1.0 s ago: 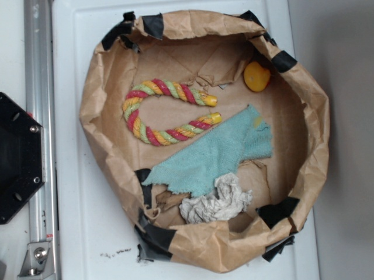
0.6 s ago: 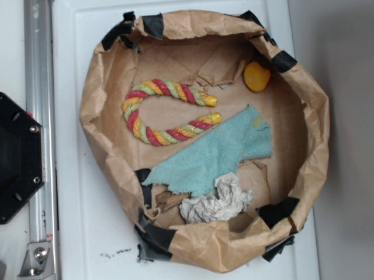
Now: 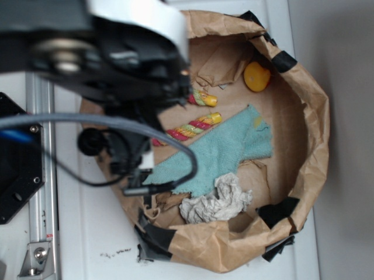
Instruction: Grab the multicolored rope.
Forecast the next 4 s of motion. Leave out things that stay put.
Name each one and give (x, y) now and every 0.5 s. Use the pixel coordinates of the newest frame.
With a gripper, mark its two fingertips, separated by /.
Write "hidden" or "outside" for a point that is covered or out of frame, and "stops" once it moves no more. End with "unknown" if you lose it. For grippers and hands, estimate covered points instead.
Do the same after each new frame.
multicolored rope: (169, 113) (169, 113) (169, 113) (169, 113) (169, 113) (169, 112) (171, 107) (166, 102) (172, 76)
black robot gripper: (145, 169)/(143, 61) (152, 171)/(150, 79) (152, 171)/(150, 79) (164, 176)/(162, 95) (152, 187)/(154, 109) (153, 180)/(160, 109) (164, 156)/(172, 109) (162, 147)/(168, 116) (181, 122)/(185, 101)

